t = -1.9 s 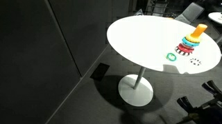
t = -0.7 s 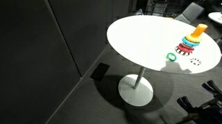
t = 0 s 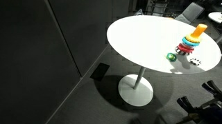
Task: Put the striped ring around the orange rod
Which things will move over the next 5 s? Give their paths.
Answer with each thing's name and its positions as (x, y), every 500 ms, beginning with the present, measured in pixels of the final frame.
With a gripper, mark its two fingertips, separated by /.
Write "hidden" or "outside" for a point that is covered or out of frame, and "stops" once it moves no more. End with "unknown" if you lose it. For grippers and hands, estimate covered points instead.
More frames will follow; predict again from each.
gripper: outside/(221, 29) outside/(209, 36) (216, 43)/(201, 45) (209, 48)/(195, 50) (208, 50)/(193, 52) (209, 51)/(195, 53) (212, 53)/(197, 55) (212, 56)/(197, 57) (208, 57)/(193, 58) (205, 58)/(190, 60) (203, 60)/(188, 62)

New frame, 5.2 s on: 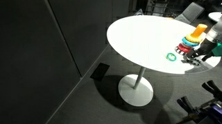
black and white striped ring: (195, 62) (194, 61) (193, 60) (195, 55) (200, 44) (207, 31) (212, 22) (213, 16) (209, 17) (205, 19) (204, 19)
gripper: (202, 61)/(188, 62) (202, 62)/(188, 62) (198, 61)/(188, 61) (199, 55)/(189, 55) (205, 45)/(194, 44) (214, 33)/(203, 32) (218, 23)/(206, 22) (217, 17)/(205, 16) (213, 19)/(201, 18) (210, 19)/(199, 18) (208, 21)/(197, 20)

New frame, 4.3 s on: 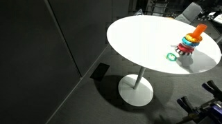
black and white striped ring: (206, 18) (205, 19) (204, 20) (203, 21) (202, 21) (202, 22) (203, 23) (203, 24) (203, 25) (204, 25) (206, 26)
gripper: (211, 19)/(199, 18) (209, 20)/(197, 19) (208, 21)/(196, 21) (207, 22)/(195, 22) (206, 22)/(195, 22) (206, 23)/(195, 22) (207, 24)/(196, 24) (208, 26)/(196, 26) (208, 26)/(196, 26) (210, 27)/(197, 27) (211, 27)/(199, 27)

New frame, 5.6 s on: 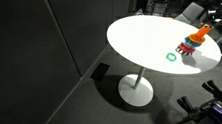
gripper: (213, 27)/(201, 26) (214, 27)/(201, 27) (218, 30)/(199, 30) (216, 36)/(198, 35) (212, 38)/(195, 37) (217, 34)/(199, 33) (219, 27)/(202, 26) (217, 25)/(201, 23) (213, 27)/(197, 26) (211, 30)/(195, 29) (211, 29)/(195, 28)

